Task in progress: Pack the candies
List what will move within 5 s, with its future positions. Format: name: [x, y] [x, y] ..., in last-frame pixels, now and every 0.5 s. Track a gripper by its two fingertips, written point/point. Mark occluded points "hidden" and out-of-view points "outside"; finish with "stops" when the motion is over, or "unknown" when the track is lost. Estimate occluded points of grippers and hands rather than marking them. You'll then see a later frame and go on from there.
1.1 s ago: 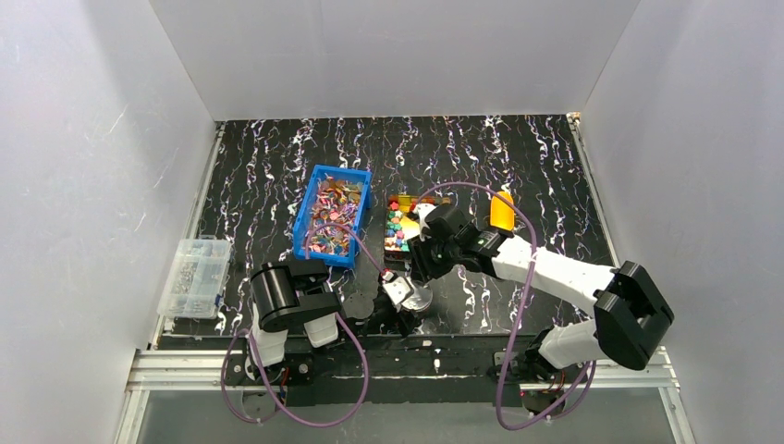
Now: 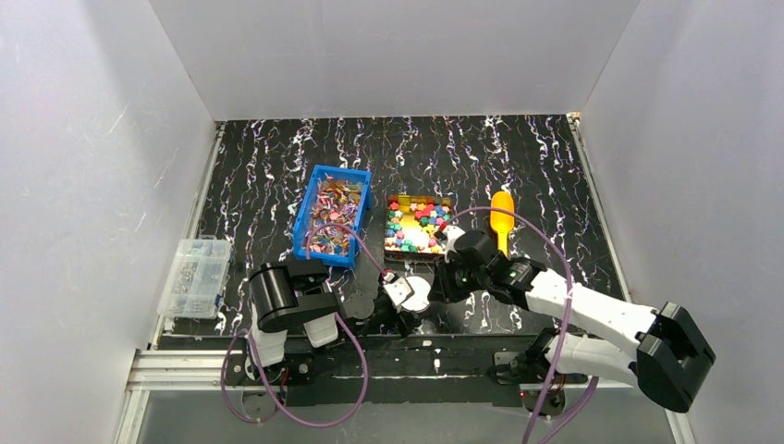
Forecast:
robot's right gripper: [428, 298]/[432, 296] [429, 307]/[440, 303] [407, 282]/[420, 275] [408, 279]/[418, 273] [413, 282]/[421, 277] [426, 295]/[432, 292] [431, 315]/[440, 311] [414, 284]/[427, 277] [412, 278]/[423, 272] [413, 281]/[422, 276] [422, 285]/[427, 282]

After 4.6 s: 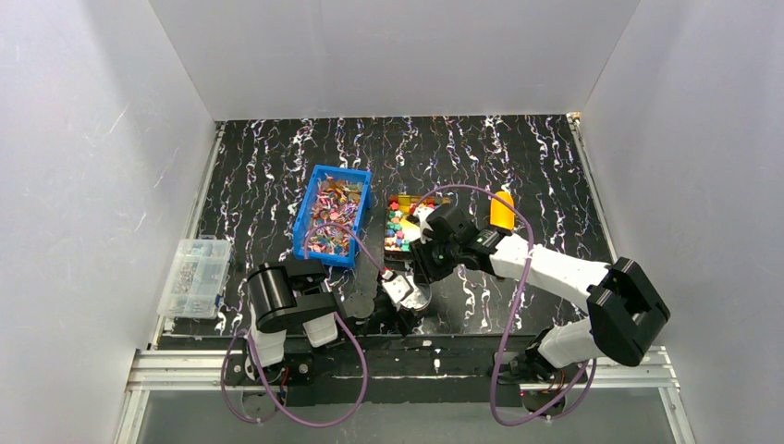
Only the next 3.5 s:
robot's left gripper: [409, 287]/[425, 313] [409, 287]/[425, 313] [410, 285]/[426, 310] [404, 284]/[421, 309] [394, 285]/[414, 313] [385, 299]/[403, 329] [373, 289]/[396, 316] [339, 246]/[372, 266]
robot's right gripper: [414, 281]/[422, 277] [423, 285]/[427, 283] [430, 313]/[434, 312] [430, 300]/[445, 295] [429, 294]/[447, 288] [426, 290]/[448, 282] [425, 276]/[457, 265] [443, 242]/[477, 238]

